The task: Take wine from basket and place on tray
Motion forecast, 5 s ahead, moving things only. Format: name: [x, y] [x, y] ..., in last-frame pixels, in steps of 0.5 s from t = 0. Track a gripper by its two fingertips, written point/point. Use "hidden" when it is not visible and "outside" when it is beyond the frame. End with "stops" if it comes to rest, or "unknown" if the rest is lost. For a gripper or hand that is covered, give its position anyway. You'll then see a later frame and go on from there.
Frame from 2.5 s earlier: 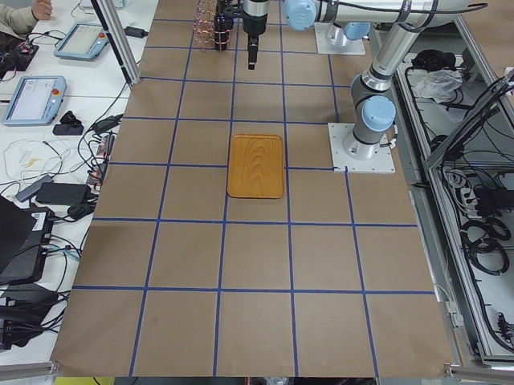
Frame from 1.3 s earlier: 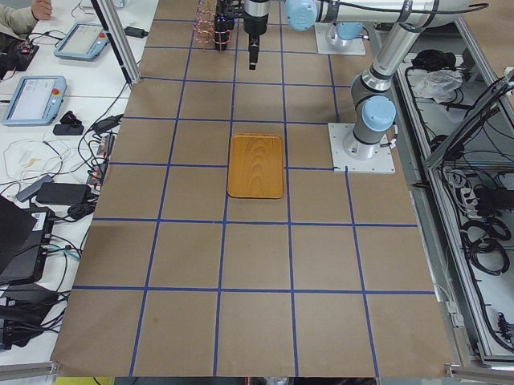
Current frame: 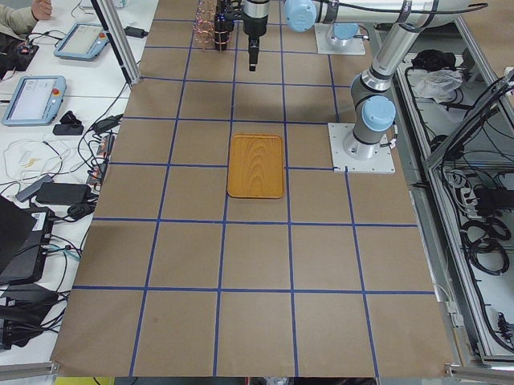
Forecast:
dark wine bottle: [222, 21] [220, 5] hidden hidden hidden hidden [251, 77] [253, 79] [257, 82] stops
robot gripper: [252, 71]/[252, 66] [254, 71]/[254, 66] [254, 71]/[254, 67] [254, 71]/[254, 67] [253, 74]/[253, 69] [253, 81]/[253, 76] [252, 88]/[252, 82] [252, 89]/[252, 84] [252, 90]/[252, 84] [254, 78]/[254, 72] [258, 57]/[258, 52]

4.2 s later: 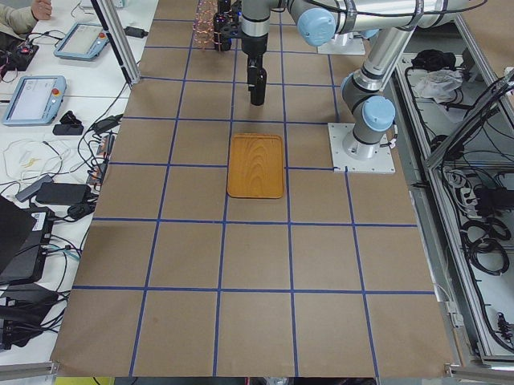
dark wine bottle: [258, 83] [258, 83] [258, 83] [258, 83] [258, 83] [258, 83] [258, 82] [251, 88] [245, 93] [248, 116] [253, 139]
robot gripper: [252, 90]/[252, 84] [256, 69]/[256, 64] [258, 56]/[259, 51] [257, 58]/[260, 52] [257, 60]/[261, 53] [256, 61]/[262, 55] [256, 62]/[260, 58] [249, 66]/[254, 63] [243, 71]/[247, 68] [243, 94]/[250, 91] [246, 118]/[254, 114]

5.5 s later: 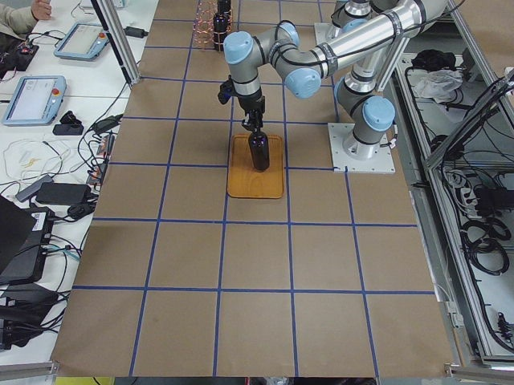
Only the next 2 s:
robot gripper: [251, 129]/[259, 125] [252, 127]/[260, 119] [252, 124]/[262, 114] [255, 111]/[262, 100] [258, 85]/[260, 79]

